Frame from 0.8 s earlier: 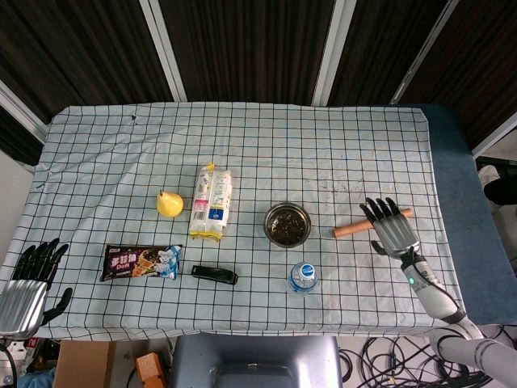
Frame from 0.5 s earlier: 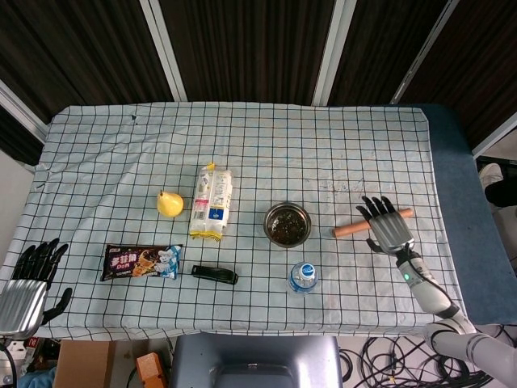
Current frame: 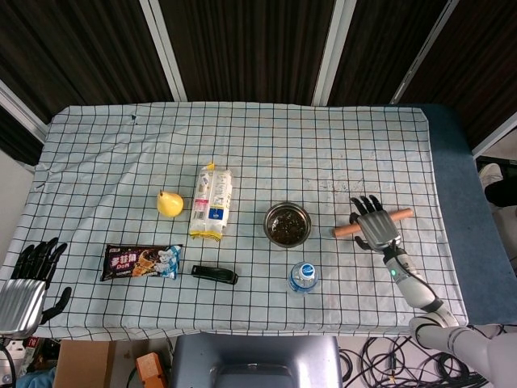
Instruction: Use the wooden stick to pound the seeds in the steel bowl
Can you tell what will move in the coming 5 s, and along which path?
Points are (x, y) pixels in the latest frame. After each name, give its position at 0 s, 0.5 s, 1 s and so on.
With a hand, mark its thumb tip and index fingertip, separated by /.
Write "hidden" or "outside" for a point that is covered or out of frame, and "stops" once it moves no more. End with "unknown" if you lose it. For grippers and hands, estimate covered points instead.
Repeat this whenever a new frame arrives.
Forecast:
wooden stick: (373, 223) (375, 225) (369, 224) (375, 216) (389, 209) (389, 213) (396, 212) (397, 217) (400, 222) stops
right robot hand: (356, 237)/(351, 221) (356, 236)/(353, 223) (353, 231)/(353, 220) (372, 215)/(369, 202) (394, 205)/(387, 193) (396, 208)/(388, 198) (402, 208)/(399, 188) (399, 205)/(388, 197) (393, 205)/(387, 209) (391, 207)/(389, 209) (395, 206)/(397, 210)

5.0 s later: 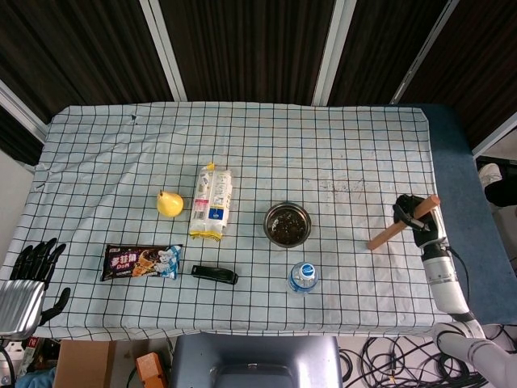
wooden stick: (404, 222) (386, 216) (317, 205) (293, 206) (291, 212) (292, 209) (287, 209) (291, 203) (328, 198) (402, 216) (396, 224)
right robot hand: (395, 206)/(397, 210) (378, 207)/(378, 203) (302, 198)/(304, 196) (276, 198)/(279, 197) (274, 202)/(277, 203) (275, 200)/(279, 200) (271, 199)/(274, 198) (274, 192)/(278, 193) (301, 201)/(303, 191) (368, 226)/(366, 213) (369, 239)/(367, 225)

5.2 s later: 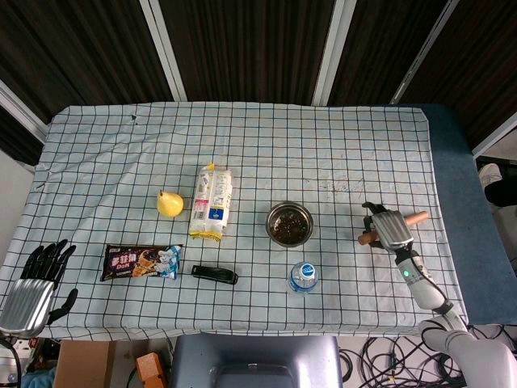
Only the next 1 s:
wooden stick: (393, 228) (377, 220) (369, 208)
right robot hand: (370, 244)/(367, 230) (359, 242)/(351, 202) (408, 273)/(410, 228)

